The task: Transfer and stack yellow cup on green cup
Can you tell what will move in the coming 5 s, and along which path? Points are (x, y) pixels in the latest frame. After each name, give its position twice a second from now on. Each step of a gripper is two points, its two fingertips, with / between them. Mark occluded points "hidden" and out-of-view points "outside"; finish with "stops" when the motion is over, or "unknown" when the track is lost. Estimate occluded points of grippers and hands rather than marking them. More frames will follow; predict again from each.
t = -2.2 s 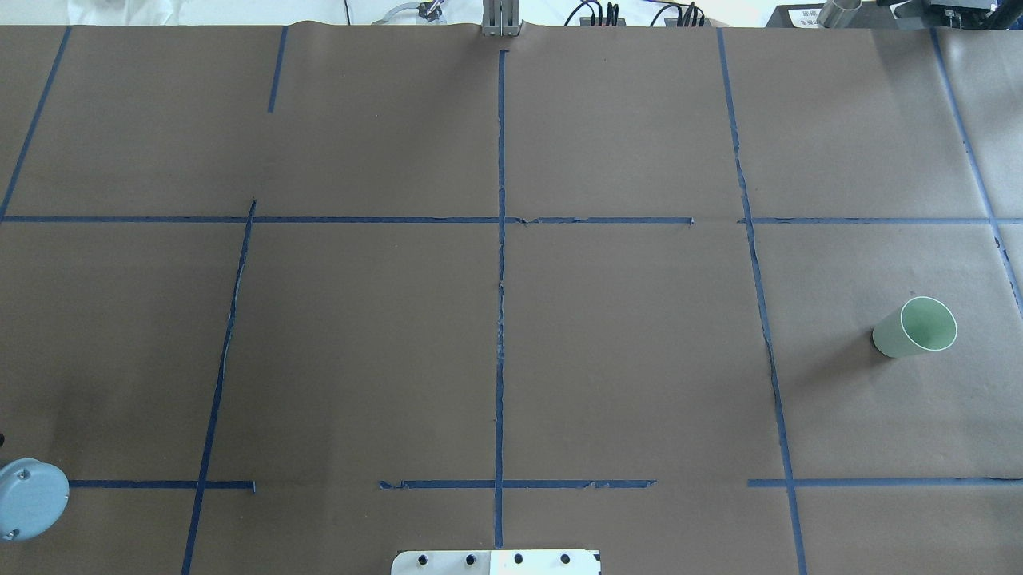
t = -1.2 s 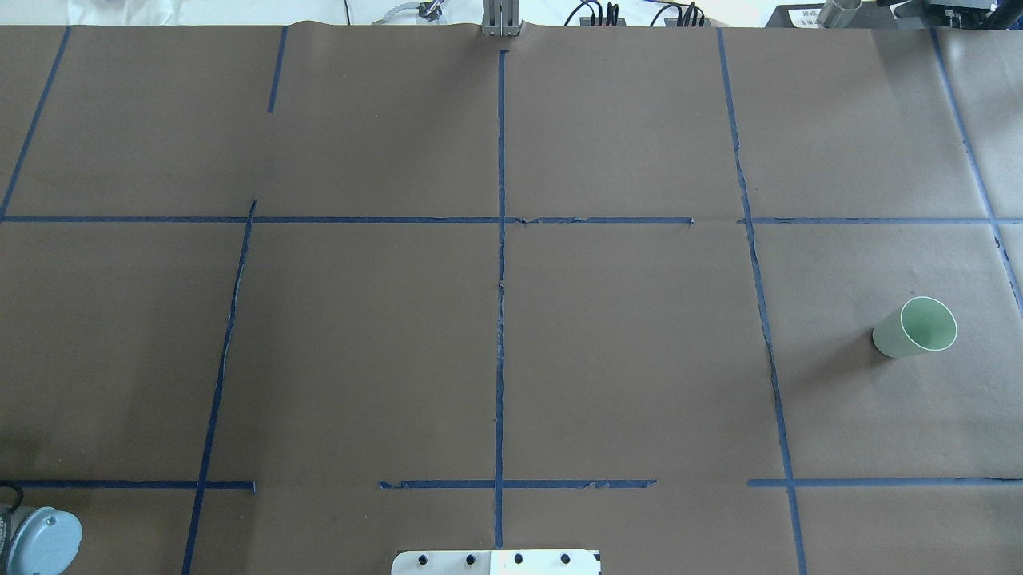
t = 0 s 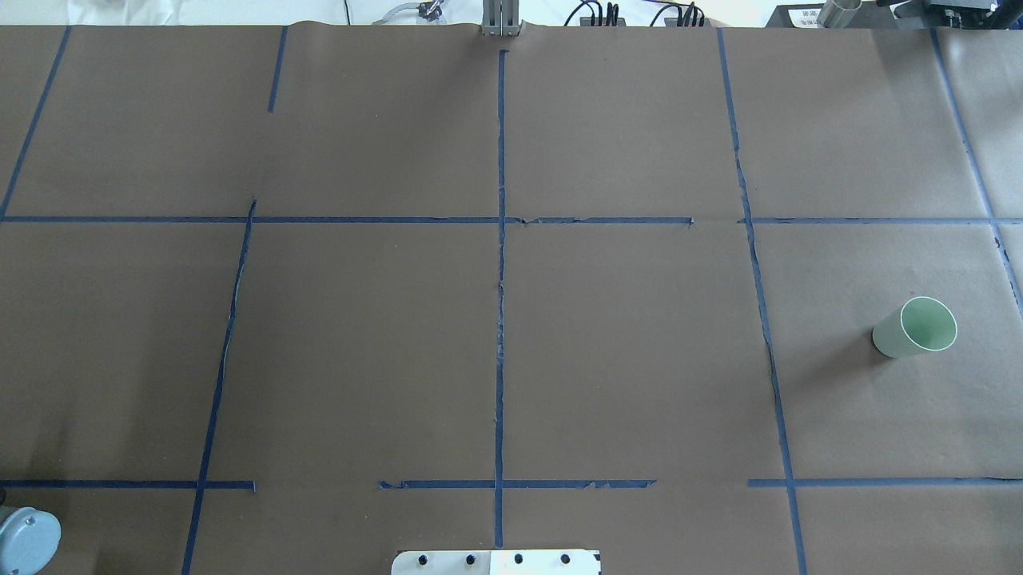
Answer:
yellow cup: hidden hidden hidden hidden hidden hidden hidden (3, 13) (122, 11) (284, 23) (385, 60)
robot's left gripper: outside outside outside outside outside outside outside outside outside (288, 17)/(338, 20) (368, 65)/(420, 68)
robot's right gripper: outside outside outside outside outside outside outside outside outside (963, 203)/(1016, 196) (816, 142)/(879, 145)

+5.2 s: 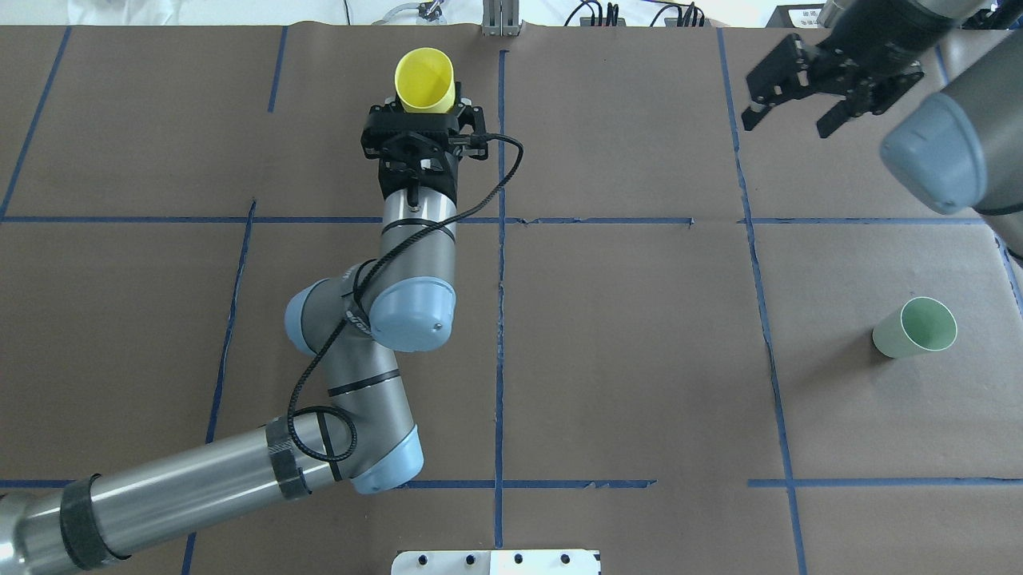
yellow cup: (425, 83) (472, 124) (481, 134) (481, 134) (481, 134) (481, 134) (481, 134) (481, 134) (476, 112) (487, 56) (572, 50)
robot's left gripper: (404, 86)/(455, 87) (451, 125)/(500, 125) (460, 134)/(508, 134) (461, 135)/(509, 135) (460, 135)/(509, 135) (460, 135)/(509, 135) (460, 134)/(509, 134) (458, 135)/(509, 135) (443, 141)/(511, 144) (434, 149)/(500, 153) (428, 149)/(494, 159)
robot's right gripper: (747, 124)/(816, 131) (594, 67)/(670, 82) (487, 50)/(564, 62) (480, 84)/(553, 87) (484, 114)/(555, 109) (485, 142)/(548, 134) (496, 148)/(532, 143) (510, 144)/(515, 144) (508, 119)/(511, 119) (504, 25)/(507, 25) outside

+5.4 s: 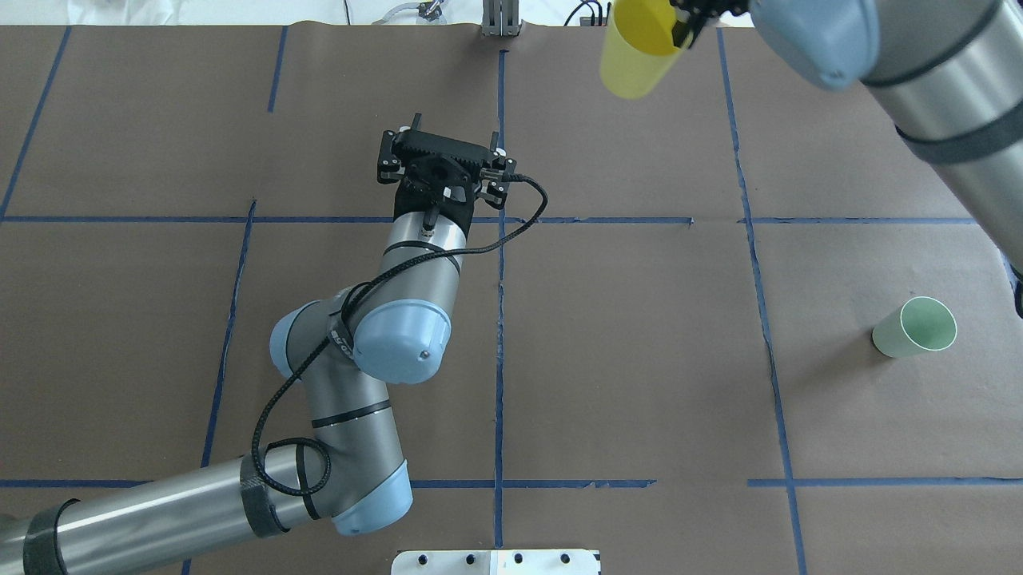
yellow cup: (643, 45) (778, 157) (886, 215) (936, 246) (956, 266) (959, 280) (962, 294) (943, 313) (933, 321) stops
robot's left gripper: (422, 119)/(491, 136) (403, 102)/(470, 120) (351, 120)/(412, 137) (272, 153)/(336, 167) (234, 180)/(302, 188) (234, 180)/(302, 186) (235, 178)/(304, 184) (236, 179)/(305, 184) (237, 181)/(305, 186) (233, 183)/(301, 189) (153, 179)/(217, 199)
robot's right gripper: (678, 44)/(681, 44) (808, 156)/(810, 156) (914, 211)/(917, 210) (980, 244)/(982, 243) (985, 262)/(987, 261) (983, 273)/(986, 272) (990, 289)/(992, 288) (985, 305)/(988, 305) (971, 314)/(994, 306) (997, 306)/outside outside

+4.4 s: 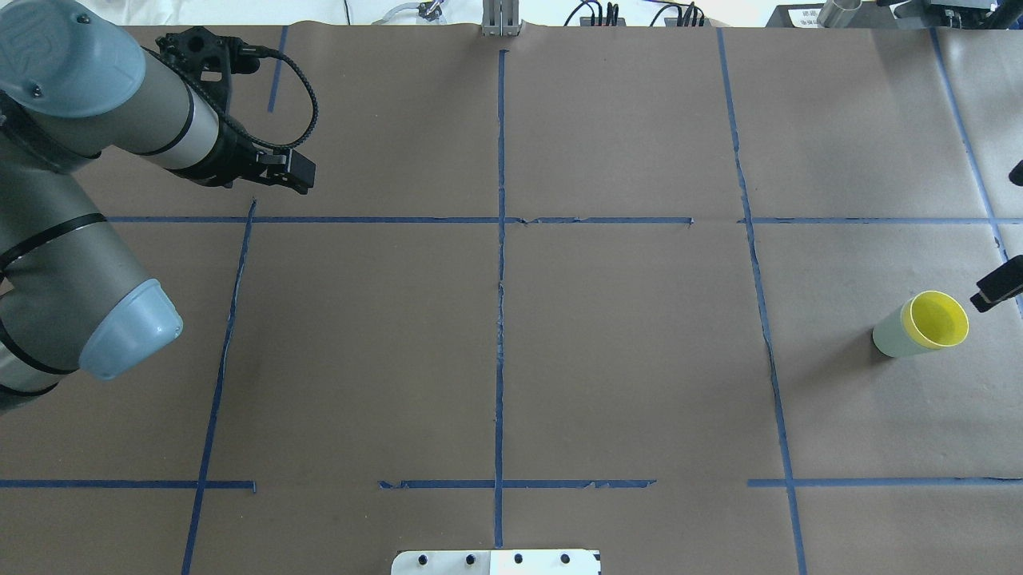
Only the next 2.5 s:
robot's left gripper: (235, 182)/(303, 187) (183, 182)/(248, 199) outside/(47, 201) outside outside outside
robot's right gripper: (982, 309)/outside outside outside stops

